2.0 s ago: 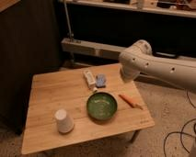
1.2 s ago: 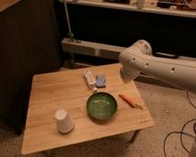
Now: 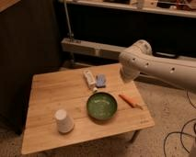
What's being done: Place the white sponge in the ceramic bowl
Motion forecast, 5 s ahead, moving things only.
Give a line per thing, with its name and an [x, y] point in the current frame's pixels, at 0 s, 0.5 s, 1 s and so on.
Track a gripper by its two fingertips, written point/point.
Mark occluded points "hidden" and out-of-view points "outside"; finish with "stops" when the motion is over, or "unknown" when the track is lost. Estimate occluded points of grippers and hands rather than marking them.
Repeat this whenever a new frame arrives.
robot's right gripper: [122, 81]/[128, 79] [122, 72]/[129, 70] [109, 54]/[116, 52] [107, 54]/[114, 52] [106, 55]/[111, 53] [99, 70]/[113, 64] [95, 78]/[111, 71] [94, 78]/[110, 73] [95, 79]/[111, 74] [95, 78]/[111, 73] [97, 78]/[110, 74]

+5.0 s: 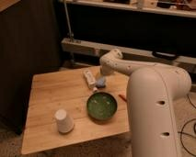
pale blue-white sponge: [101, 81] [101, 81] [101, 81] [101, 81] [101, 81] [101, 81] [101, 81] [101, 81] [101, 82] [100, 81] [103, 77]
robot's right gripper: [97, 78]/[110, 74] [98, 77]/[108, 75] [94, 79]/[108, 75] [94, 79]/[107, 76] [95, 80]/[109, 76] [97, 82]/[110, 78] [95, 83]/[108, 79] [92, 84]/[105, 80] [93, 85]/[103, 81] [95, 85]/[104, 82] [97, 77]/[106, 74]

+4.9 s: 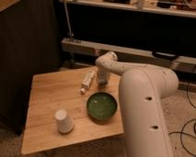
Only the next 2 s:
pale blue-white sponge: [103, 79] [103, 70] [104, 79] [108, 94] [107, 99]
robot's right gripper: [97, 80]/[106, 77] [97, 73]/[107, 69] [98, 86]/[108, 80] [106, 103]/[114, 96] [101, 109]/[111, 99]

